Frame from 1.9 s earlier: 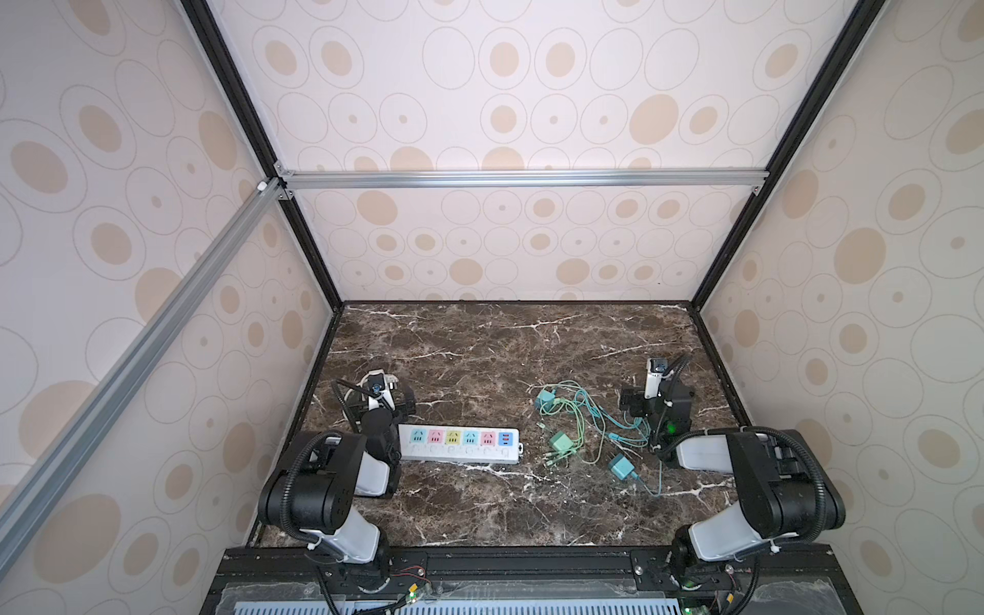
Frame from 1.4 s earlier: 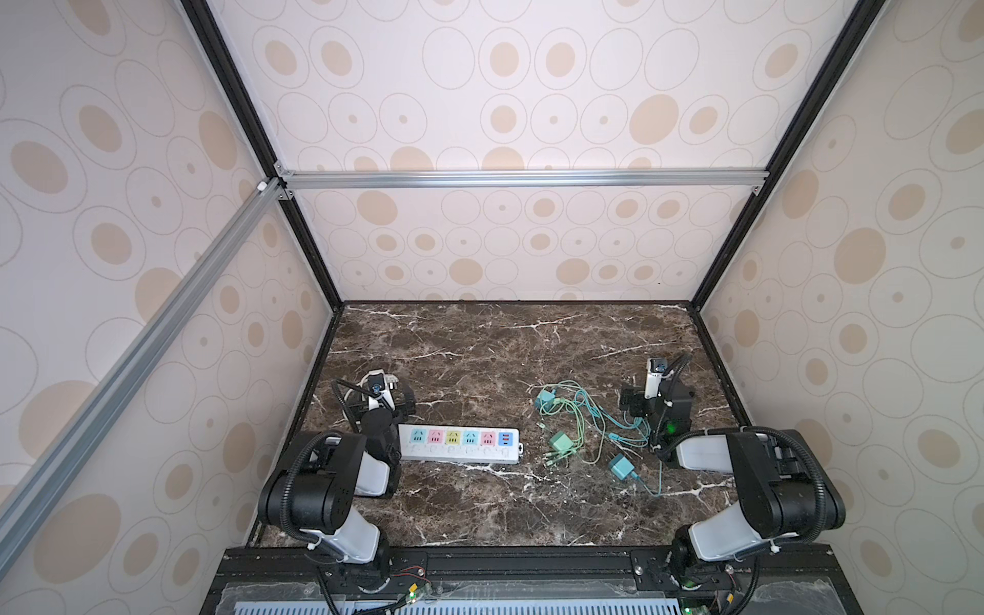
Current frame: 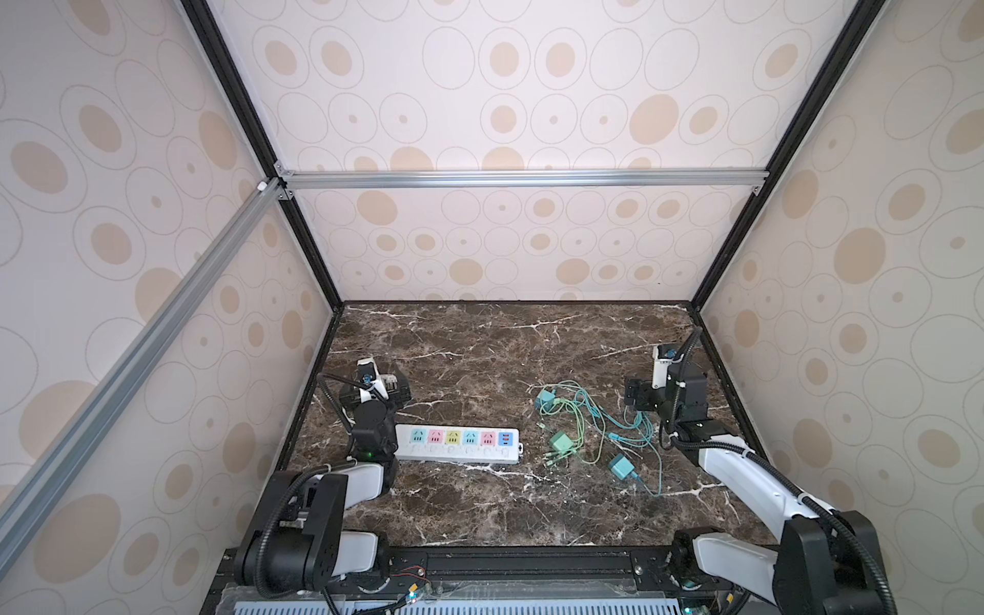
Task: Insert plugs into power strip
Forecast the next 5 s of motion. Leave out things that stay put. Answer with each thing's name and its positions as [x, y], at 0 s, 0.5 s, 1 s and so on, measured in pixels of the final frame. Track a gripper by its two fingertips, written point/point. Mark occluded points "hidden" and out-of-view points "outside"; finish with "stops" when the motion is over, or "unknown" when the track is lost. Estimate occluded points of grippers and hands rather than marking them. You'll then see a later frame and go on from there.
green plug adapter: [563, 444] [563, 444] [563, 444] [563, 444] [563, 444] [563, 444] hidden hidden [560, 444] [554, 439] [549, 419]
left gripper: [369, 380]/[404, 377] [397, 376]/[424, 373] [425, 373]/[443, 368] [442, 371]/[456, 367] [443, 374]/[458, 369] [443, 374]/[460, 369] [443, 374]/[460, 369] [444, 374]/[460, 370] [446, 374]/[461, 370] [447, 373]/[464, 372] [450, 368]/[476, 378]
right gripper: [626, 394]/[635, 381] [608, 410]/[618, 405] [590, 426]/[602, 429] [574, 436]/[586, 446] [558, 440]/[572, 454] [553, 441]/[567, 455] [552, 441]/[565, 456] [553, 442]/[564, 456] [555, 444]/[564, 455] [553, 441]/[561, 450] [548, 426]/[557, 423]

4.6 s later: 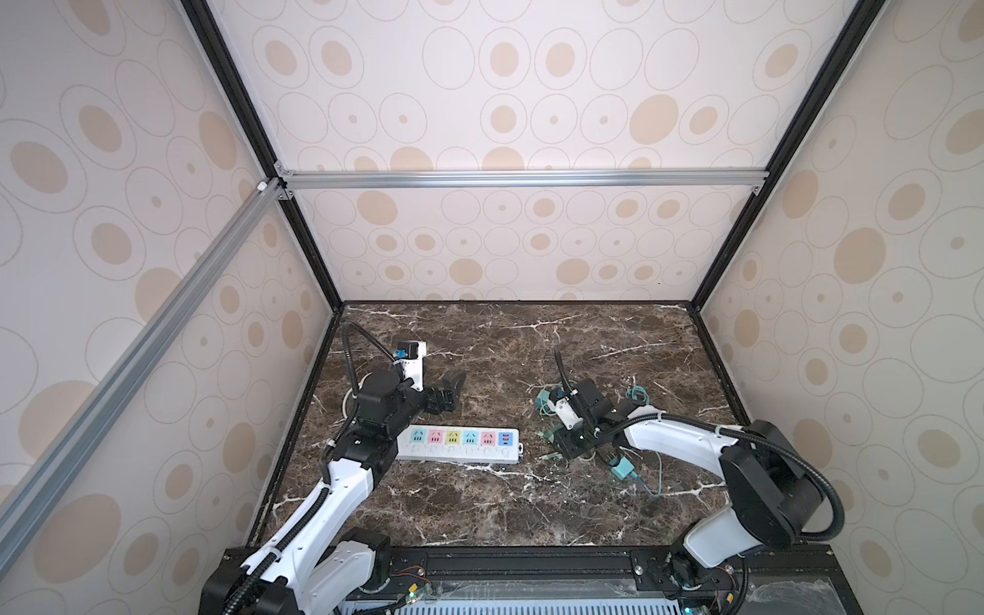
green plug adapter: [552, 437] [549, 415] [544, 403] [540, 394] [543, 389] [544, 388] [546, 387] [549, 387] [552, 385] stops
left gripper: [447, 372]/[466, 372] [450, 367]/[478, 380] [472, 372]/[500, 394] [492, 367]/[510, 395] [518, 372]/[529, 392] [530, 377]/[539, 393] [541, 383]/[548, 393] [544, 385]/[550, 391] [546, 384]/[552, 389] stops
right gripper: [552, 440]/[560, 447] [547, 423]/[557, 417] [541, 417]/[553, 404] [537, 411]/[550, 394] [538, 406]/[553, 391] [540, 405]/[554, 390] [541, 404]/[556, 389] [542, 404]/[557, 388] [544, 402]/[559, 387] [545, 401]/[563, 387] [547, 402]/[568, 387]

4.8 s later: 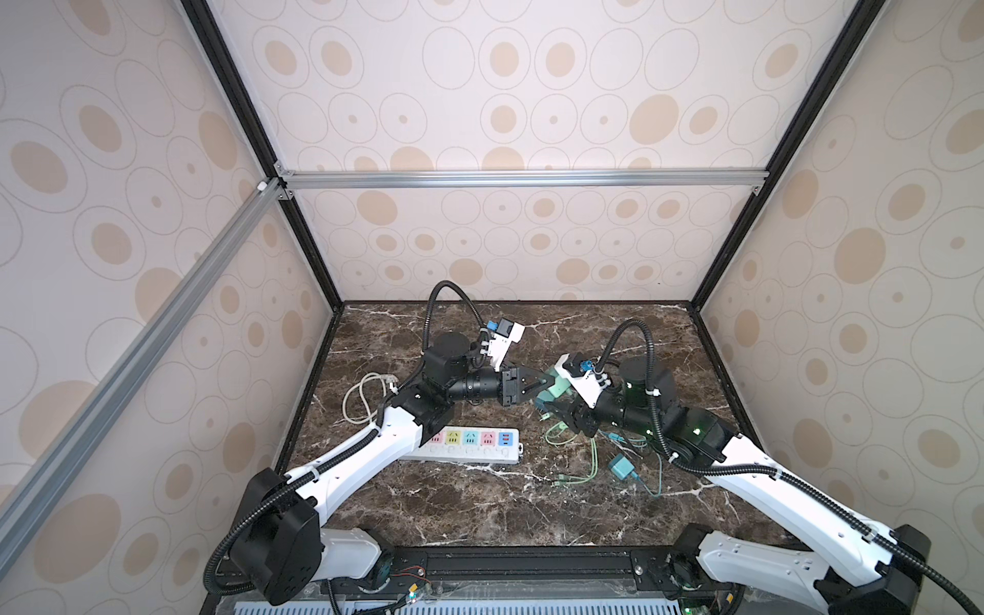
green plug adapter: [557, 383] [557, 381] [558, 378] [551, 387] [539, 397] [530, 397] stops
left gripper: [549, 380]/[555, 384] [549, 377]/[554, 382] [549, 374]/[553, 380] [542, 383]/[546, 389] [530, 395]/[534, 401] [522, 396]/[525, 402] [521, 394]/[524, 400] stops
right gripper: [544, 403]/[566, 387] [550, 401]/[570, 385] [557, 398]/[575, 383] [552, 401]/[568, 384] [545, 402]/[556, 385] [537, 402]/[546, 388] [532, 400]/[541, 389] [530, 400]/[540, 391] [528, 401]/[537, 391] stops

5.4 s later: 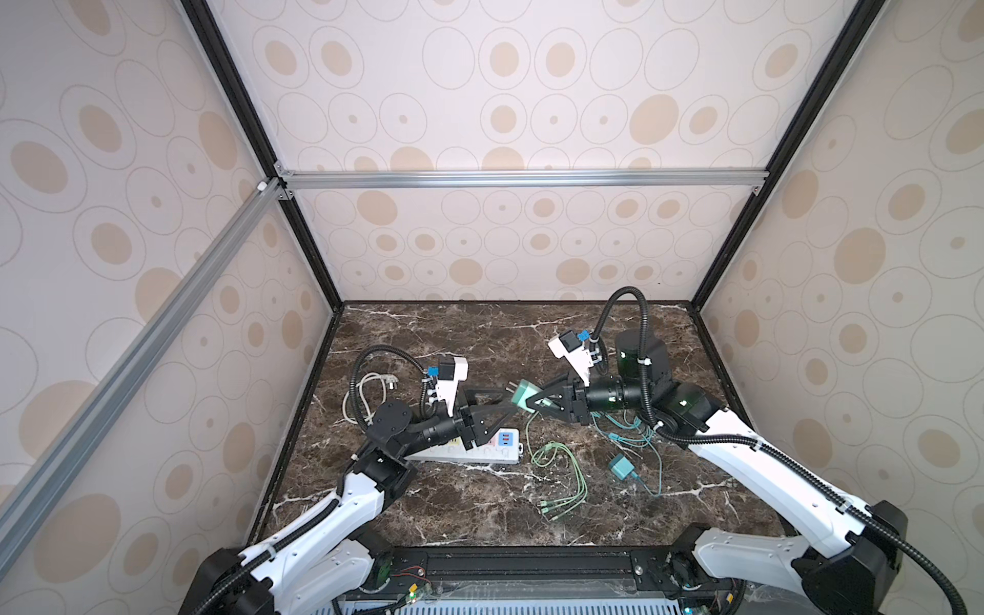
green plug adapter: [526, 395] [525, 385] [521, 385] [511, 391] [506, 399] [502, 407] [497, 406] [484, 408] [477, 409] hidden hidden
white power strip: [455, 444] [455, 444] [455, 444] [455, 444] [455, 444] [457, 444] [472, 441] [489, 438] [504, 435] [514, 432] [518, 432]
left gripper: [507, 391]/[520, 407] [471, 393]/[493, 404] [432, 397]/[455, 401] [405, 407]/[421, 411] [395, 424]/[408, 426] [398, 444]/[410, 438] [408, 445]/[417, 437] [428, 445]/[435, 437] [443, 445]/[449, 436] [452, 443]/[458, 434] [458, 443]/[464, 434]
right gripper: [526, 401]/[532, 395] [524, 390]/[530, 384] [519, 390]/[526, 384] [509, 397]/[516, 391] [503, 405]/[511, 399] [501, 412]/[509, 406] [497, 411]/[505, 405] [483, 413]/[492, 408] [476, 416]/[486, 414] [478, 421]/[489, 421] [478, 423]/[489, 423]

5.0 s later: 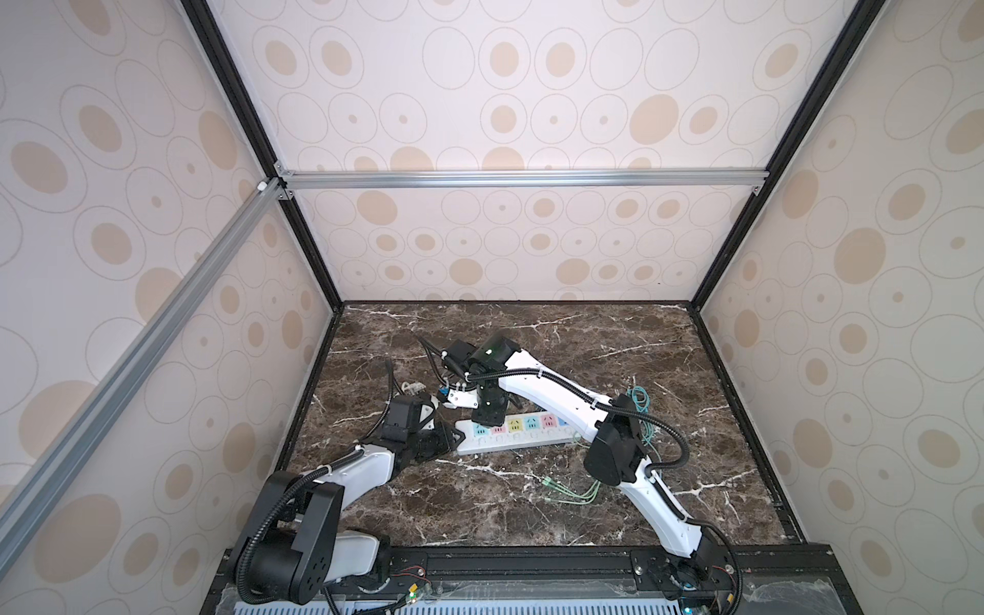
green plug adapter: hidden hidden [489, 417] [489, 413] [489, 406] [489, 403] [491, 410] [494, 417] [496, 420] [495, 411] [496, 393]
left gripper: [458, 443]/[464, 434] [460, 444]/[467, 435] [459, 438]/[466, 424] [460, 431]/[471, 422] [463, 424]/[479, 425] [468, 415]/[486, 428] [478, 411]/[492, 429] [488, 414]/[497, 430] [492, 418]/[498, 429] [490, 412]/[498, 423] [490, 396]/[499, 405]
right gripper: [478, 423]/[489, 423] [480, 429]/[490, 429] [484, 420]/[494, 422] [487, 413]/[495, 415] [488, 407]/[496, 408] [490, 405]/[497, 405] [491, 411]/[499, 412] [493, 417]/[501, 418] [492, 416]/[501, 420] [506, 380]/[512, 386] [510, 362]/[518, 371]

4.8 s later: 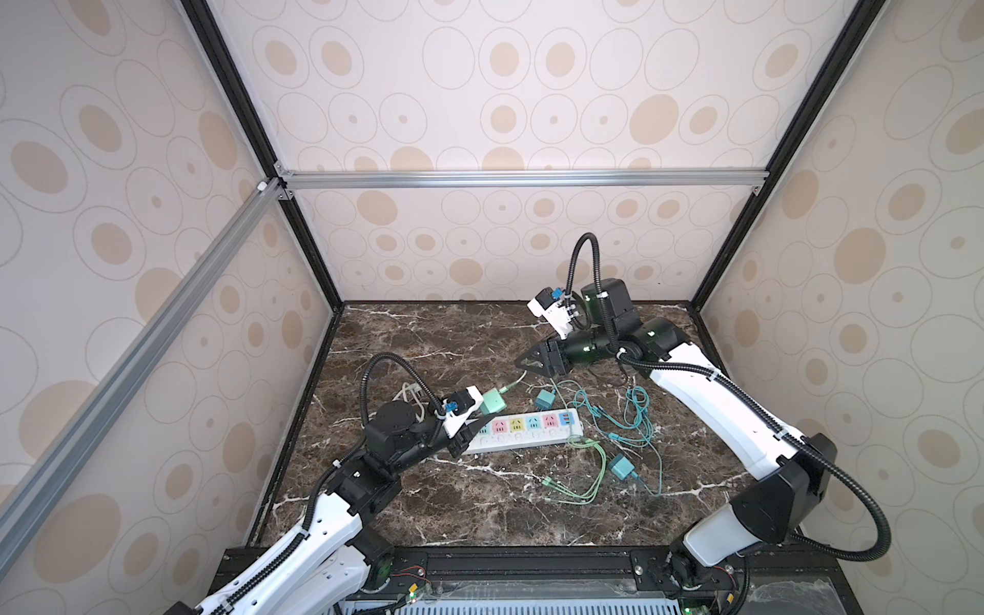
green plug adapter: [494, 400] [499, 382] [493, 370] [488, 368] [488, 369] [489, 371] [489, 388] [489, 405] [488, 419] stops
left gripper: [487, 403]/[497, 412] [493, 387]/[503, 394] [488, 375]/[502, 383] [485, 372]/[499, 380] [485, 374]/[499, 380] [486, 375]/[500, 381] [475, 398]/[488, 402] [464, 421]/[477, 423] [455, 440]/[468, 440] stops
right gripper: [515, 360]/[521, 367] [503, 365]/[513, 377] [497, 357]/[507, 369] [494, 359]/[502, 369] [490, 362]/[496, 370] [486, 364]/[490, 372] [485, 386]/[490, 388] [485, 407]/[490, 404] [483, 425]/[490, 418] [478, 429]/[485, 422] [475, 432]/[483, 424]

